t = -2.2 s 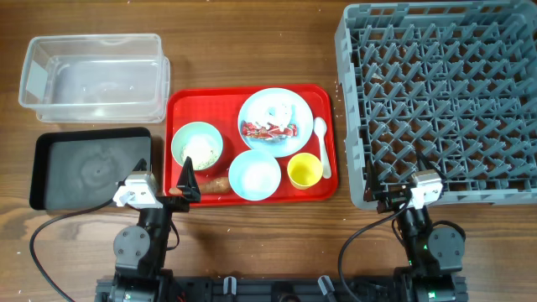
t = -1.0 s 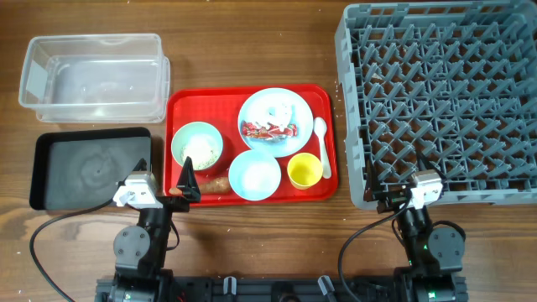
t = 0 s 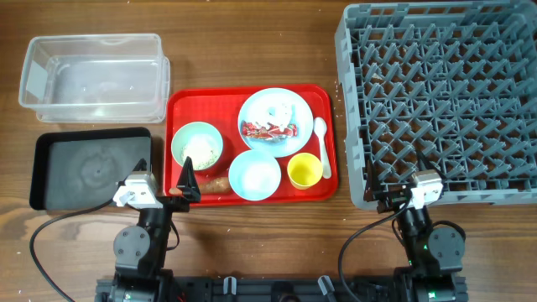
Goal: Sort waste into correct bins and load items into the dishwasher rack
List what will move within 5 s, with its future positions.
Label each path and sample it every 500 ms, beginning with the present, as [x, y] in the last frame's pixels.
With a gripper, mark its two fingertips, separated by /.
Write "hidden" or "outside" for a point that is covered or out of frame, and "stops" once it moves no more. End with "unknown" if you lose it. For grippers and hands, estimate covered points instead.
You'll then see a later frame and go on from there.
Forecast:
crumpled white tissue: [264, 117] [264, 117] [264, 117] [264, 117] hidden hidden hidden hidden [128, 92] stops
robot's left gripper: [145, 160]/[187, 158] [141, 159]/[185, 156] [153, 153]/[198, 148] [223, 105]/[261, 107] [252, 113]/[276, 117] [258, 116]/[258, 116] [127, 61]/[131, 59] [114, 69]/[141, 57] [270, 100]/[299, 106] [287, 119]/[287, 119] [188, 50]/[188, 50]
robot's right gripper: [370, 160]/[415, 152] [382, 148]/[431, 142] [377, 132]/[424, 127] [376, 135]/[422, 132] stops

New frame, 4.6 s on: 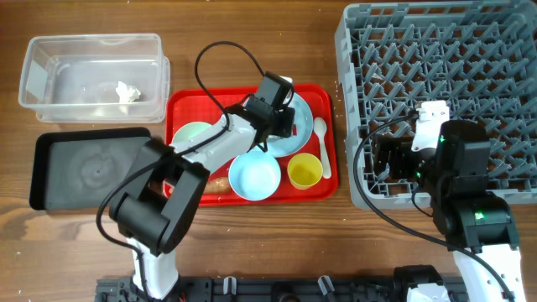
red snack wrapper: [268, 131] [268, 131] [268, 132] [268, 132] [268, 132] hidden hidden hidden hidden [105, 91] [105, 91]
robot's left gripper: [283, 116]/[283, 116] [149, 51]/[149, 51] [110, 78]/[136, 65] [252, 122]/[282, 133] [269, 122]/[292, 147] [275, 128]/[275, 128] [156, 51]/[156, 51] [92, 65]/[125, 62] [127, 141]/[163, 121] [253, 144]/[290, 155] [281, 168]/[294, 173]
robot's right gripper: [374, 137]/[420, 133] [374, 137]/[420, 133] [374, 137]/[420, 133] [374, 137]/[420, 133] [374, 137]/[420, 133] [374, 137]/[420, 133] [374, 137]/[420, 133] [374, 137]/[420, 133] [374, 138]/[419, 134] [388, 145]/[433, 155] [392, 149]/[437, 163]

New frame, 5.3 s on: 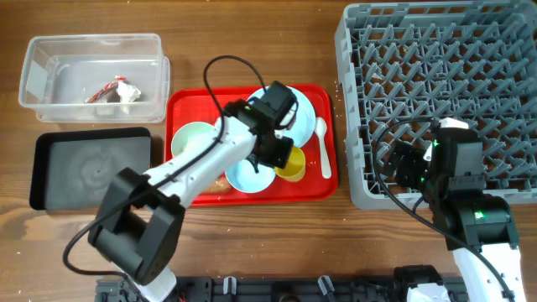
yellow cup: [289, 164] [274, 96] [299, 102] [304, 105] [318, 118] [319, 118] [319, 113] [321, 107] [322, 104] stops
robot's left gripper: [277, 160]/[277, 160] [263, 100]/[263, 100] [288, 109]/[288, 109] [293, 113]/[293, 113] [306, 125]/[306, 125] [304, 122]/[306, 121] [299, 110]/[299, 110] [301, 106]/[301, 105] [300, 106]/[301, 105] [290, 98]/[292, 97] [304, 104]/[305, 104]
robot's right gripper: [392, 149]/[437, 163] [322, 122]/[348, 105] [318, 136]/[319, 99] [314, 125]/[323, 89] [317, 139]/[317, 97] [318, 132]/[317, 104] [317, 128]/[319, 102] [317, 133]/[318, 100] [317, 126]/[318, 102] stops

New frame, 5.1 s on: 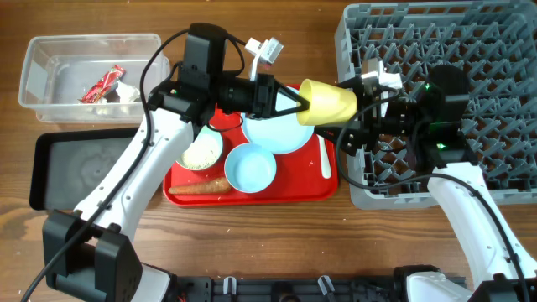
yellow cup: [326, 103] [325, 102] [324, 102] [324, 102] [332, 95] [395, 98] [506, 143] [502, 143] hidden hidden [501, 143]
robot's left gripper: [307, 106]/[307, 106] [307, 105]/[307, 105] [307, 104]/[307, 104] [306, 106]/[306, 106] [267, 95]/[270, 94] [188, 112]/[192, 110] [183, 114]/[187, 112] [182, 115]/[186, 113] [178, 120]/[190, 114] [177, 123]/[191, 116] [169, 130]/[185, 122]
robot's right gripper: [316, 129]/[319, 94] [317, 123]/[319, 96] [323, 119]/[328, 83] [329, 124]/[329, 99] [327, 103]/[333, 84] [398, 99]/[421, 101] [500, 138]/[524, 154] [493, 117]/[528, 145] [403, 90]/[439, 98] [293, 112]/[330, 100] [268, 157]/[297, 147]

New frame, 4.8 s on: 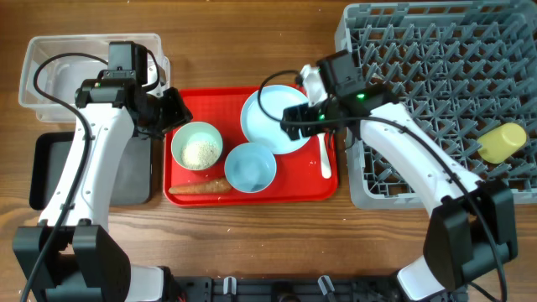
light blue bowl: [250, 168] [255, 167] [260, 167] [311, 107] hidden [519, 45] [483, 37] hidden [458, 34] stops
robot's left gripper: [177, 124]/[191, 117] [135, 140]/[155, 128] [132, 142]/[151, 128] [132, 141]/[151, 129] [132, 140]/[151, 127] [132, 140]/[150, 128] [132, 140]/[151, 127] [140, 135]/[166, 118] [211, 143]/[233, 140] [218, 151]/[223, 151] [218, 158]/[219, 158]
robot's right gripper: [282, 128]/[312, 120] [266, 172]/[289, 168] [284, 168]/[285, 168] [354, 103]/[354, 103] outside [532, 60]/[532, 60] [432, 54]/[471, 53] [385, 90]/[429, 94] [371, 107]/[413, 112] stops

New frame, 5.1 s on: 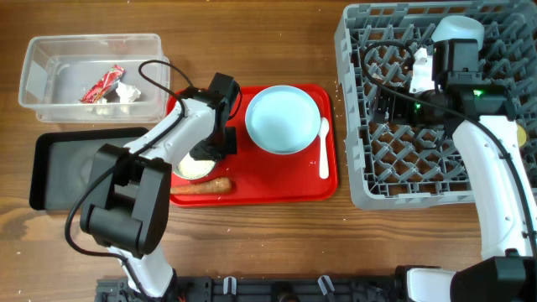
light green bowl: [191, 155] [158, 138] [115, 139] [116, 141] [115, 143] [108, 147] [109, 150] [140, 150] [194, 145] [206, 143] [211, 143]
white rice: [194, 164] [161, 146] [113, 146] [114, 165] [115, 180] stops
robot's left gripper: [217, 157]/[218, 157] [188, 132]/[188, 132] [129, 119]/[129, 119] [119, 134]/[119, 134] [117, 132]/[117, 132] [101, 137]/[101, 137] [101, 136]/[101, 136] [130, 142]/[130, 142] [215, 143]/[215, 143] [212, 148]/[237, 147] [156, 135]/[195, 125]
robot's right gripper: [371, 107]/[413, 112] [371, 108]/[413, 113] [371, 110]/[413, 115] [371, 110]/[413, 115] [371, 110]/[413, 115] [371, 111]/[413, 116] [371, 112]/[413, 117] [371, 112]/[413, 118] [372, 114]/[413, 119] [363, 113]/[403, 115] [311, 90]/[351, 77]

